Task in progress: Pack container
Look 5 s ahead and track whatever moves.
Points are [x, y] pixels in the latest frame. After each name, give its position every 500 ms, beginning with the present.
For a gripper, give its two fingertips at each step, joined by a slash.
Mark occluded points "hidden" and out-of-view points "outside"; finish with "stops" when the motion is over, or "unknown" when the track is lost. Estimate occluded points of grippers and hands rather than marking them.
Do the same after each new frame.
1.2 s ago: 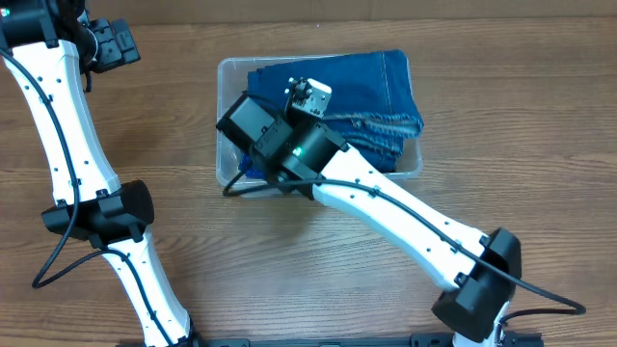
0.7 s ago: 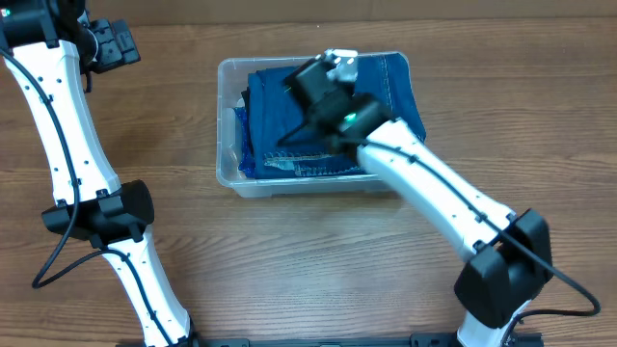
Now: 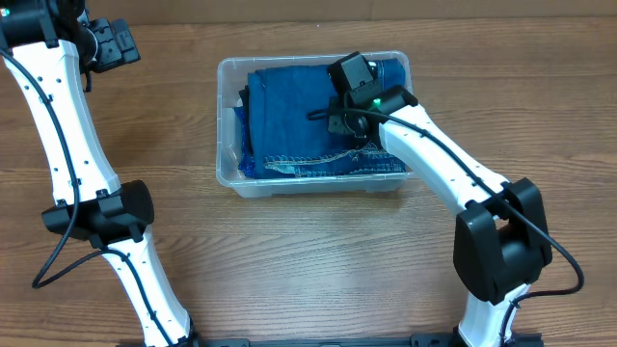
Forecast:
robot's left gripper: [77, 72]/[129, 51] [77, 72]/[129, 51] [77, 72]/[130, 51] [77, 72]/[130, 51] [77, 72]/[130, 51] [77, 72]/[130, 51] [77, 72]/[130, 51] [77, 72]/[130, 51] outside [149, 108]/[208, 109] [153, 189]/[210, 193]
robot's right gripper: [342, 115]/[352, 115] [280, 123]/[299, 120] [354, 42]/[413, 41] outside [508, 150]/[571, 159] [467, 184]/[513, 191] [448, 192]/[495, 195] stops

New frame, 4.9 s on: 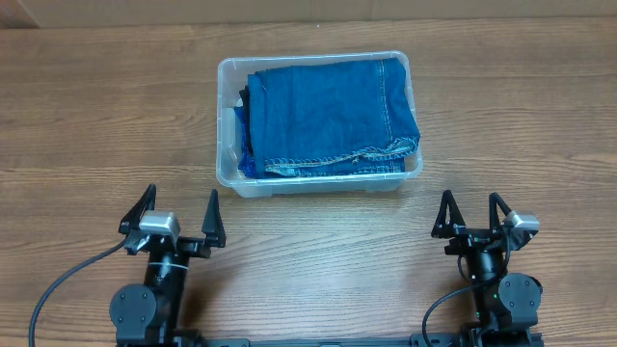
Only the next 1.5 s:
robot's left gripper: [155, 185]/[212, 189] [152, 204]/[205, 203] [147, 206]/[200, 202] [147, 206]/[200, 202]

